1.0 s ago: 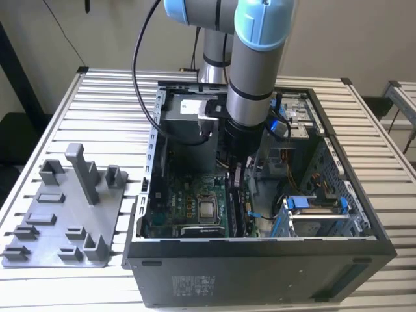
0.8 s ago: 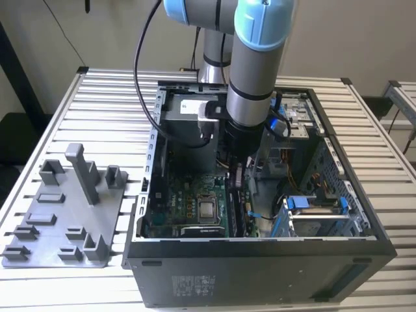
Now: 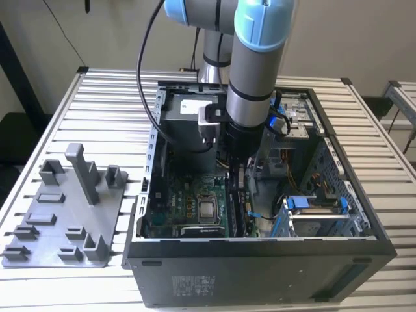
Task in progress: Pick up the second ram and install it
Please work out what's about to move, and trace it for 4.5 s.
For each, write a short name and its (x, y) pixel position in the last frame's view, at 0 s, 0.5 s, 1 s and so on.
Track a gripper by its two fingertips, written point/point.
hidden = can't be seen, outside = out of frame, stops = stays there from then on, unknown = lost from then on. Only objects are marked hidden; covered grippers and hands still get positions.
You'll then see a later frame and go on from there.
black robot gripper: (234, 190)/(238, 190) (234, 192)/(238, 192) (235, 193)/(239, 193) (235, 195)/(239, 195) (235, 195)/(239, 195) (235, 196)/(239, 196) (234, 198)/(238, 198) (234, 200)/(238, 200) (236, 192)/(240, 192) (237, 188)/(240, 188)

